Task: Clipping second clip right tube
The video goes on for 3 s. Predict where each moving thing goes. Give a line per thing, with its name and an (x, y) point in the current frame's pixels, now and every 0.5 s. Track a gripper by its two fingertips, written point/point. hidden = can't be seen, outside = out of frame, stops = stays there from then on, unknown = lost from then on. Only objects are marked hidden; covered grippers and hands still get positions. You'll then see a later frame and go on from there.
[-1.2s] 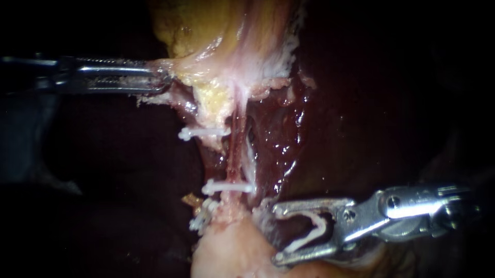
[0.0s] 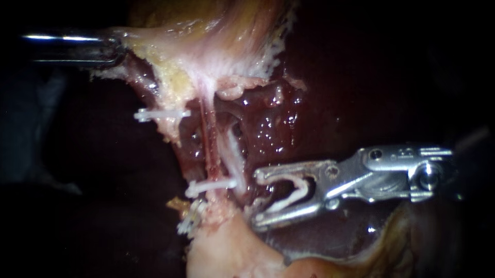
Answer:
white surgical clip: (289, 193) (265, 171) (236, 170) (216, 185) (200, 203) (196, 218) (192, 214)
right gripper: (256, 175)/(253, 224) (236, 157)/(232, 200) (213, 156)/(200, 197) (192, 171)/(181, 210) (172, 189)/(169, 228) (162, 208)/(162, 246) (162, 207)/(161, 231)

